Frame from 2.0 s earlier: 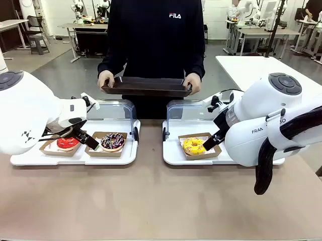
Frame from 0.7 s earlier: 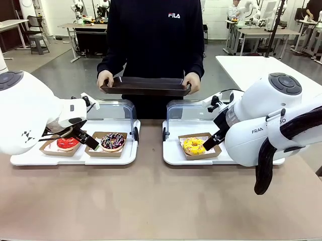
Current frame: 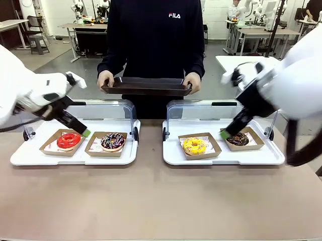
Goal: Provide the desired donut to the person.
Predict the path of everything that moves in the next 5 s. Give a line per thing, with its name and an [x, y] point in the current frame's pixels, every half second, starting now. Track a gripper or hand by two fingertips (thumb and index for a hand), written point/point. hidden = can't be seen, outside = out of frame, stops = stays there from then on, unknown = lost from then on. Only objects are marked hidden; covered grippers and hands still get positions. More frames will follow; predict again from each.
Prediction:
hand on the left: [111, 86]/[102, 89] [111, 86]/[102, 89] [111, 86]/[102, 89] [112, 86]/[102, 89] [112, 86]/[103, 89] [113, 87]/[103, 89] [113, 87]/[103, 89] [113, 86]/[103, 89] [113, 86]/[103, 88] [113, 86]/[105, 88] [115, 82]/[106, 84]
hand on the right: [185, 85]/[192, 93] [185, 85]/[192, 93] [185, 85]/[192, 92] [186, 85]/[193, 92] [187, 85]/[193, 92] [187, 85]/[194, 92] [187, 85]/[194, 92] [187, 85]/[193, 92] [187, 85]/[193, 92] [188, 85]/[194, 92] [224, 86]/[238, 92]
robot's left gripper: [88, 135]/[72, 124] [52, 126]/[42, 113] [30, 114]/[21, 101] [20, 111]/[10, 97] [16, 107]/[5, 93] [15, 105]/[5, 91] [15, 102]/[4, 88] stops
robot's right gripper: [236, 121]/[223, 135] [274, 102]/[267, 117] [289, 96]/[283, 110] [302, 91]/[297, 105] [301, 88]/[296, 104] [299, 87]/[295, 103] stops

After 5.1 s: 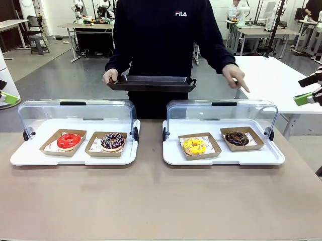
dark brown serving tray: [151, 84] [144, 84] [141, 83] [143, 83] [147, 83] stops
hand on the left: [115, 81]/[107, 83] [108, 80]/[101, 83] [105, 80]/[98, 83] [107, 80]/[100, 83] [111, 80]/[104, 83] stops
hand on the right: [233, 86]/[249, 92] [240, 91]/[252, 101] [238, 91]/[252, 101] stops
robot's right gripper: [300, 85]/[296, 101] [300, 85]/[296, 101] [300, 85]/[296, 101] [300, 85]/[296, 101] [300, 85]/[296, 101] [280, 117]/[282, 137] [270, 149]/[279, 168] [263, 140]/[272, 158] [257, 138]/[264, 155] [254, 140]/[260, 155] [258, 145]/[259, 147]

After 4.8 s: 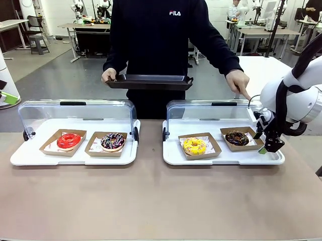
chocolate donut in cardboard box: [242, 139] [242, 139] [244, 139] [246, 140] [248, 131] [249, 108] [247, 102] stops
dark brown serving tray: [149, 82] [149, 83] [149, 83] [149, 83] [148, 83] [146, 84] [147, 85] [149, 85] [147, 87] [148, 91] [148, 94]
hand on the left: [114, 79]/[106, 82] [113, 79]/[106, 82] [113, 80]/[105, 83] [113, 80]/[105, 83] [112, 80]/[105, 83] [112, 80]/[103, 83] [112, 81]/[104, 84] [110, 79]/[105, 84] [103, 81]/[98, 87] [101, 86]/[96, 91] [100, 89]/[95, 95]
hand on the right: [237, 92]/[252, 101] [237, 92]/[252, 101] [237, 92]/[252, 101] [237, 92]/[252, 101] [225, 89]/[237, 98] [194, 81]/[198, 90] [189, 81]/[191, 89] [192, 80]/[195, 88] [196, 81]/[199, 89] [198, 85]/[201, 92] [200, 88]/[203, 94]
robot's right gripper: [257, 146]/[257, 148] [257, 145]/[259, 150] [257, 148]/[257, 149] [264, 147]/[264, 147] [274, 147]/[275, 147] [277, 117]/[277, 117] [273, 111]/[273, 112] stops

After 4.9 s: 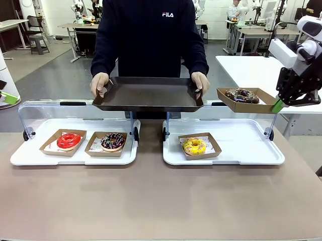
chocolate donut in cardboard box: [247, 100] [247, 100] [187, 80] [179, 84] [175, 88] [174, 90] [174, 90] [174, 90] [174, 84] [174, 79] [175, 75]
dark brown serving tray: [148, 94] [148, 94] [148, 94] [148, 94] [148, 94] [148, 94] [148, 94] [148, 94] [149, 88] [149, 81] [152, 77]
hand on the left: [100, 89]/[95, 95] [100, 89]/[95, 95] [100, 89]/[95, 95] [100, 89]/[95, 95] [100, 89]/[95, 95] [100, 89]/[95, 95] [100, 89]/[95, 95] [100, 89]/[95, 95] [103, 83]/[98, 88] [107, 76]/[102, 82] [111, 73]/[107, 79]
hand on the right: [200, 88]/[203, 94] [199, 88]/[203, 95] [199, 88]/[203, 95] [200, 88]/[203, 95] [200, 88]/[203, 95] [200, 88]/[203, 95] [200, 88]/[203, 95] [200, 88]/[203, 95] [199, 82]/[202, 89] [198, 76]/[201, 83] [196, 72]/[198, 81]
robot's right gripper: [273, 110]/[274, 111] [272, 110]/[273, 110] [209, 88]/[209, 88] [190, 89]/[190, 89] [188, 95]/[188, 98] [188, 84]/[189, 98] [188, 83]/[189, 98] [187, 83]/[189, 98] [187, 81]/[189, 97] [187, 81]/[189, 97] [217, 61]/[218, 79]

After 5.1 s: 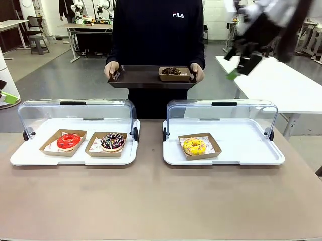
chocolate donut in cardboard box: [175, 74] [175, 75] [176, 75] [177, 74] [177, 74] [176, 74] [176, 73] [175, 73] [173, 72] [167, 73] [169, 73]
hand on the left: [112, 73]/[108, 78] [112, 73]/[108, 78] [114, 72]/[110, 78] [114, 72]/[110, 77] [114, 72]/[110, 77] [114, 71]/[110, 77] [114, 71]/[110, 77] [99, 77]/[91, 84] [74, 88]/[61, 96] [69, 90]/[55, 99] [69, 90]/[55, 99]
hand on the right: [195, 71]/[198, 81] [195, 73]/[198, 82] [195, 73]/[199, 82] [195, 74]/[200, 82] [194, 74]/[200, 82] [193, 75]/[199, 81] [193, 76]/[199, 80] [192, 76]/[198, 79] [190, 76]/[196, 78] [184, 77]/[190, 79] [185, 76]/[191, 79]
robot's right gripper: [229, 61]/[231, 79] [264, 77]/[266, 97] [275, 80]/[275, 99] [272, 76]/[273, 96] [269, 78]/[270, 97] [267, 81]/[268, 100] stops

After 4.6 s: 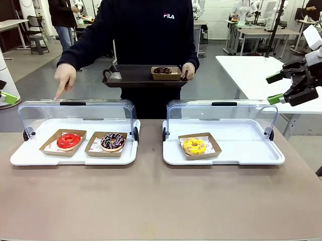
chocolate donut in cardboard box: [166, 73] [169, 73] [173, 72] [174, 72] stops
dark brown serving tray: [145, 76] [148, 76] [151, 76] [152, 76] stops
hand on the right: [183, 77]/[189, 79] [186, 76]/[192, 79] [189, 75]/[196, 78] [191, 76]/[197, 79] stops
robot's left gripper: [14, 102]/[5, 87] [14, 102]/[5, 87] [14, 120]/[8, 103] [5, 168]/[14, 147] [26, 167]/[31, 147] [37, 165]/[42, 145] [42, 157]/[45, 137] [43, 157]/[46, 137] [41, 157]/[47, 137] [40, 156]/[47, 136] [45, 150]/[47, 144]

